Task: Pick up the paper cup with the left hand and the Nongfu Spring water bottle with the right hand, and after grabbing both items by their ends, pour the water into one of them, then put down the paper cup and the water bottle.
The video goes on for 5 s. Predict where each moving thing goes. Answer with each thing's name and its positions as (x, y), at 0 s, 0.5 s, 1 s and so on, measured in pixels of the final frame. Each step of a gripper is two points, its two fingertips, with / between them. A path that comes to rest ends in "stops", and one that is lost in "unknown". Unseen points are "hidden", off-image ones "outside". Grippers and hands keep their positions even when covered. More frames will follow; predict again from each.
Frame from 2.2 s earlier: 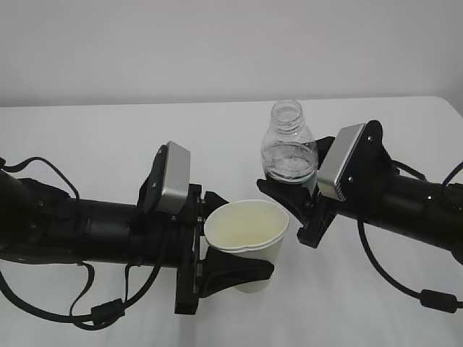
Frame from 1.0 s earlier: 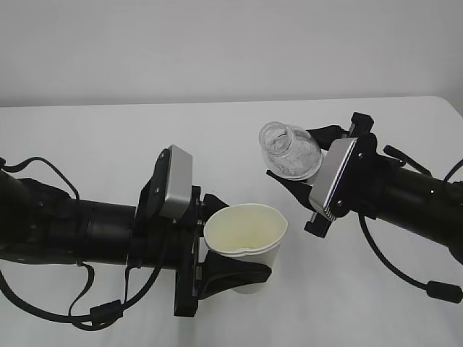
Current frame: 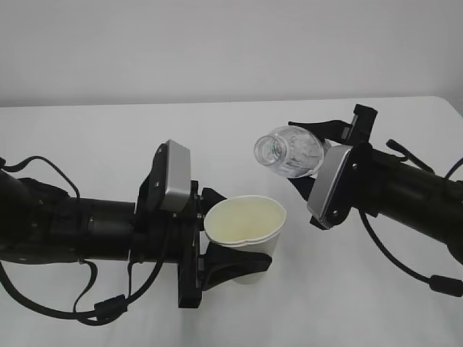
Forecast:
robot's left gripper: (259, 224)/(266, 259) (258, 223)/(266, 256) (256, 225)/(263, 258) (257, 218)/(266, 250) (257, 214)/(266, 246) (258, 219)/(266, 252) (254, 222)/(263, 255) (255, 222)/(263, 254) (256, 221)/(264, 254) (255, 218)/(264, 249) (255, 217)/(264, 249)
robot's right gripper: (279, 161)/(292, 127) (282, 159)/(293, 125) (285, 156)/(296, 122) (287, 155)/(296, 121) (290, 153)/(298, 119) (290, 153)/(298, 118) (290, 151)/(298, 118) (291, 148)/(296, 116) (290, 142)/(295, 110) stops

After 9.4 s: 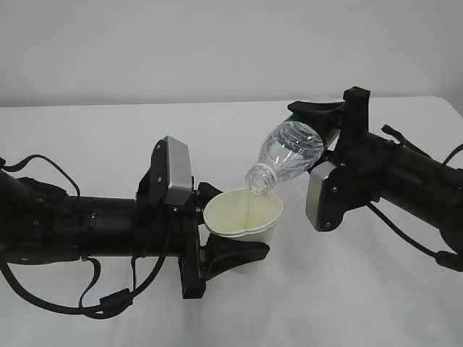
clear plastic water bottle: (297, 145) (296, 142) (296, 140) (296, 140) (296, 139) (296, 137) stops
robot's left gripper: (255, 216)/(264, 247) (254, 216)/(264, 247) (253, 213)/(263, 243) (253, 213)/(263, 243) (252, 210)/(263, 239) stops
robot's right gripper: (291, 138)/(294, 107) (291, 136)/(294, 105) (291, 135)/(294, 103) (291, 133)/(294, 102) (291, 133)/(294, 102) (291, 128)/(294, 97) stops

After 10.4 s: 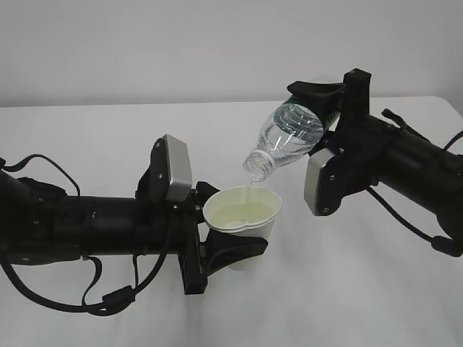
clear plastic water bottle: (296, 129) (296, 129) (296, 129) (296, 127) (296, 124) (296, 121) (298, 116) (302, 110) (305, 104) (308, 99) (312, 94)
robot's right gripper: (292, 119)/(295, 88) (292, 119)/(295, 88) (292, 119)/(295, 88) (287, 121)/(290, 89) (286, 121)/(291, 89) (285, 121)/(294, 88) (287, 119)/(300, 85) (287, 118)/(303, 84) (286, 117)/(305, 84) (288, 114)/(310, 83) (289, 112)/(313, 83)

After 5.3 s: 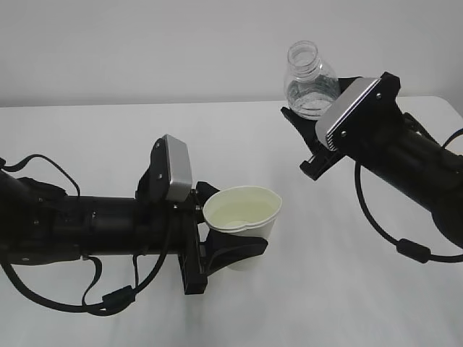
clear plastic water bottle: (313, 92) (319, 88) (324, 83) (333, 81) (347, 81) (361, 82) (370, 95) (365, 119) (366, 125) (363, 131) (360, 137)
robot's right gripper: (289, 111)/(313, 84) (289, 109)/(315, 85) (290, 106)/(318, 86) (300, 100)/(329, 82) (316, 99)/(346, 85) (332, 103)/(363, 92) (341, 114)/(373, 104) (340, 135)/(371, 126) (341, 140)/(371, 133) (338, 144)/(367, 139) (336, 150)/(365, 145)

